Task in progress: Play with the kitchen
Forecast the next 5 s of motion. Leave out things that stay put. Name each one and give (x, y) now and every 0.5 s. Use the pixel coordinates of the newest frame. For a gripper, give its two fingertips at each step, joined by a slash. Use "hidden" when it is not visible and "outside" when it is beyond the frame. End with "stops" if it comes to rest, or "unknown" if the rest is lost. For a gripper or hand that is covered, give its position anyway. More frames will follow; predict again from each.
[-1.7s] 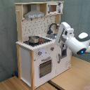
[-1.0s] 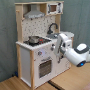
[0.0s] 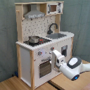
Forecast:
white robot gripper: (50, 53)/(49, 61) (50, 54)/(50, 62) (51, 54)/(51, 62) (52, 55)/(52, 63) (54, 54)/(53, 61) (53, 54)/(53, 61) (52, 54)/(52, 62) (51, 55)/(52, 62) (50, 55)/(50, 62) (49, 55)/(49, 62) (49, 56)/(49, 62)

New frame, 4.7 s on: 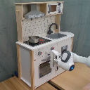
white oven door with window and gray handle: (45, 69) (47, 70) (48, 72) (49, 73) (50, 73) (50, 74) stops
white robot gripper: (48, 55)/(48, 61) (50, 57)/(50, 62) (51, 59)/(52, 63) (53, 61)/(53, 63) (53, 62)/(53, 64) (53, 63)/(53, 65) (53, 63)/(53, 66) (53, 62)/(53, 67) (53, 63)/(52, 70) (52, 62)/(52, 70) (51, 60)/(51, 68)

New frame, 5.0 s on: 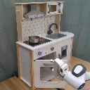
white robot gripper: (51, 60)/(51, 68) (50, 57)/(51, 64) (50, 54)/(51, 61) (49, 51)/(52, 57) (49, 48)/(52, 54) (49, 44)/(52, 50) (50, 40)/(53, 45) (51, 35)/(56, 41) (54, 32)/(58, 38) (55, 31)/(60, 36) (57, 30)/(62, 35)

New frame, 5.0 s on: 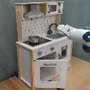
white robot gripper: (57, 30)/(62, 35) (58, 30)/(64, 34) (60, 30)/(66, 34) (61, 33)/(69, 36) (62, 36)/(72, 38) (61, 40)/(71, 41) (59, 43)/(70, 44) (59, 48)/(69, 48) (58, 52)/(68, 52) (58, 54)/(67, 54) (59, 55)/(67, 54)

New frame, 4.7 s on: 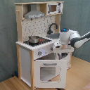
white oven door with window and gray handle: (50, 74) (50, 74) (50, 74) (50, 74) (50, 74) (50, 74) (50, 74) (50, 75) (51, 76) (50, 77) (50, 78)
white robot gripper: (58, 55)/(67, 55) (59, 55)/(66, 54) (60, 56)/(65, 55) (62, 57)/(64, 57) (61, 60)/(63, 60) (61, 62)/(63, 62) (62, 65)/(63, 65) (63, 67)/(64, 67) (63, 69)/(65, 69) (65, 71)/(66, 71) (65, 72)/(67, 72)

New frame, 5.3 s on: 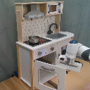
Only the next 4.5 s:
white robot gripper: (65, 73)/(67, 73) (64, 72)/(68, 73) (62, 72)/(69, 73) (60, 68)/(69, 71) (58, 62)/(67, 68) (58, 59)/(66, 65) (59, 57)/(68, 63) (61, 54)/(70, 60) (63, 51)/(72, 58) (66, 48)/(75, 55)

